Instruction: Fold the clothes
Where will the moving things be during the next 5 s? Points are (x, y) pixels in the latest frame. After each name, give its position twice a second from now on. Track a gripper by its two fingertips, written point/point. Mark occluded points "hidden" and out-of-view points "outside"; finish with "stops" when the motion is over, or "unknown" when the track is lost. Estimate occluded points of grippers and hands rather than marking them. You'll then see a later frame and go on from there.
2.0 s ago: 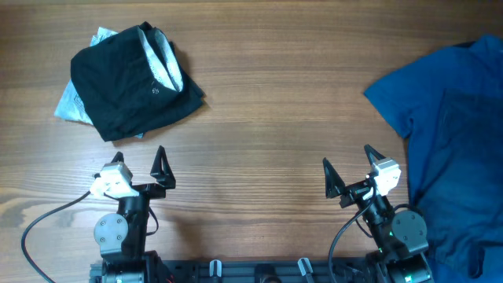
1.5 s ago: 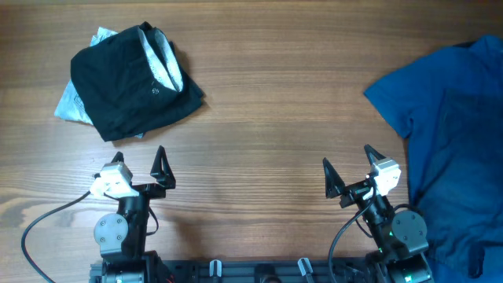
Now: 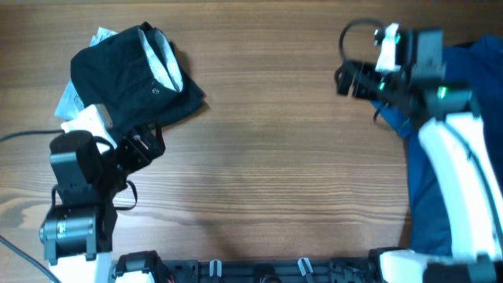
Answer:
dark blue shorts: (468, 181) (468, 181) (468, 181) (448, 158) (376, 140) (324, 138) (309, 146) (280, 152) (259, 156) stops
robot's left gripper: (123, 140)/(157, 123) (125, 145)/(159, 126) (125, 145)/(160, 127) (125, 145)/(159, 127) (125, 145)/(160, 127) (125, 146)/(160, 127) (126, 147)/(160, 128) (128, 148)/(162, 130) stops
robot's right gripper: (338, 74)/(378, 79) (438, 85)/(463, 106) (445, 110)/(448, 112) (468, 74)/(468, 75) (302, 55)/(302, 55) (227, 101)/(242, 95) (318, 73)/(319, 73) (231, 87)/(232, 87) (286, 70)/(293, 73) (355, 104)/(371, 113) (348, 66)/(348, 66)

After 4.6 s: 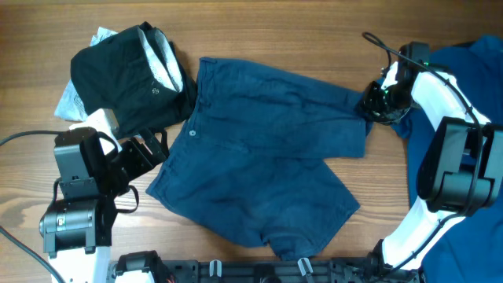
robot's right gripper: (356, 109)/(368, 116) (347, 52)/(354, 58) (368, 85)/(373, 89) (366, 66)/(367, 67) (346, 100)/(358, 108) (359, 78)/(359, 78) (360, 89)/(373, 97) (361, 75)/(361, 75) (364, 62)/(367, 64) (365, 118)/(374, 127) (364, 155)/(364, 155)

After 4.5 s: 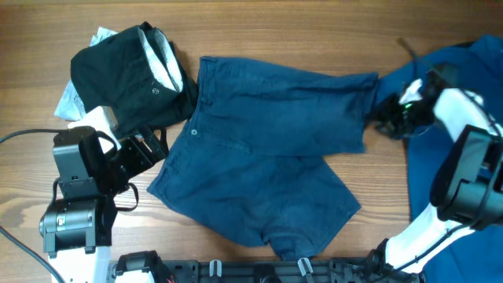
dark blue shorts: (261, 153) (268, 154) (276, 155) (279, 156) (271, 149) (268, 145) (268, 145) (268, 145) (270, 142) (272, 139) (274, 135)
robot's left gripper: (129, 147)/(163, 129) (129, 145)/(162, 127) (139, 172)/(170, 153) (160, 156)/(183, 142) (155, 151)/(183, 138) (152, 150)/(182, 137) (154, 161)/(185, 146) (148, 193)/(170, 173) (171, 199)/(178, 193) (181, 182)/(183, 181) (180, 175)/(182, 173)
robot's right gripper: (365, 118)/(374, 127) (364, 155)/(364, 155) (363, 140)/(377, 151) (346, 115)/(346, 115) (308, 78)/(308, 78) (295, 53)/(298, 56) (353, 79)/(360, 84) (361, 121)/(377, 127) (340, 184)/(356, 193) (332, 207)/(347, 218) (325, 206)/(325, 207)

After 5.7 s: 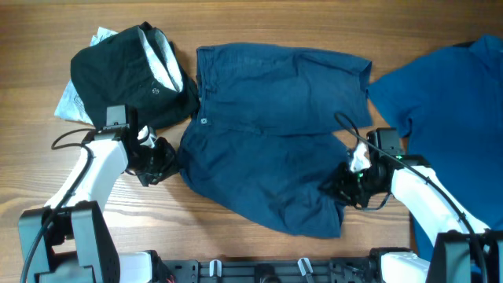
dark blue shorts: (274, 134) (277, 140) (276, 126) (274, 119) (269, 128) (266, 131) (264, 134) (262, 136) stops
robot's left gripper: (179, 169)/(182, 167) (179, 169)/(182, 166) (179, 168)/(182, 165) (181, 166)/(183, 164) (170, 151)/(170, 151) (164, 155)/(165, 154) (163, 156)/(166, 154) (163, 155)/(166, 152) (162, 152)/(166, 150) (159, 156)/(170, 149) (158, 156)/(171, 148)
robot's right gripper: (319, 187)/(325, 192) (327, 144)/(327, 145) (308, 107)/(308, 108) (345, 94)/(350, 100) (363, 120)/(380, 132) (330, 190)/(348, 200) (333, 190)/(339, 194) (348, 159)/(349, 160) (337, 177)/(349, 186) (317, 230)/(334, 239) (320, 234)/(328, 238)

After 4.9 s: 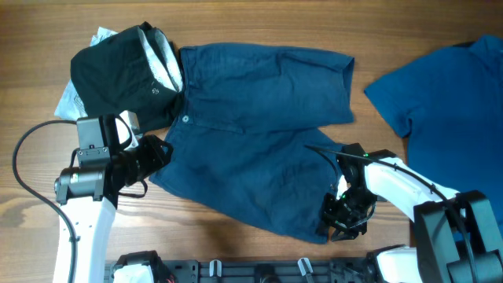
dark blue shorts: (261, 137) (259, 134) (258, 126) (260, 129) stops
robot's left gripper: (158, 156)/(171, 148) (156, 158)/(173, 148) (156, 176)/(168, 166) (161, 193)/(175, 180) (170, 185)/(170, 185) (171, 185)/(172, 185) (171, 184)/(171, 184) (170, 181)/(170, 181) (171, 181)/(171, 181) (166, 171)/(166, 171) (166, 169)/(166, 169)
robot's right gripper: (318, 233)/(330, 239) (313, 225)/(314, 225) (334, 172)/(335, 172) (339, 167)/(348, 173) (331, 180)/(345, 189) (320, 193)/(326, 196) (317, 178)/(323, 180) (316, 174)/(329, 181) (319, 177)/(319, 177) (334, 165)/(346, 172) (326, 199)/(338, 208)

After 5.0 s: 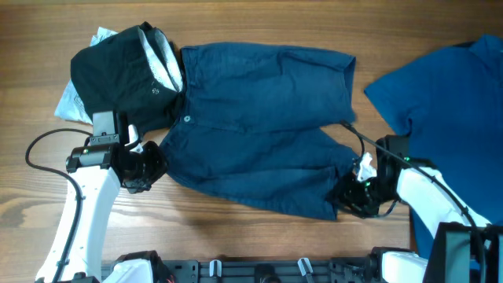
robot's right gripper: (326, 199)/(338, 208) (322, 203)/(333, 210) (328, 187)/(338, 193) (318, 195)/(318, 195) (348, 157)/(353, 160) (322, 192)/(332, 198) (317, 199)/(317, 199) (320, 190)/(333, 195) (316, 199)/(324, 202) (315, 199)/(322, 201) (314, 202)/(314, 202)

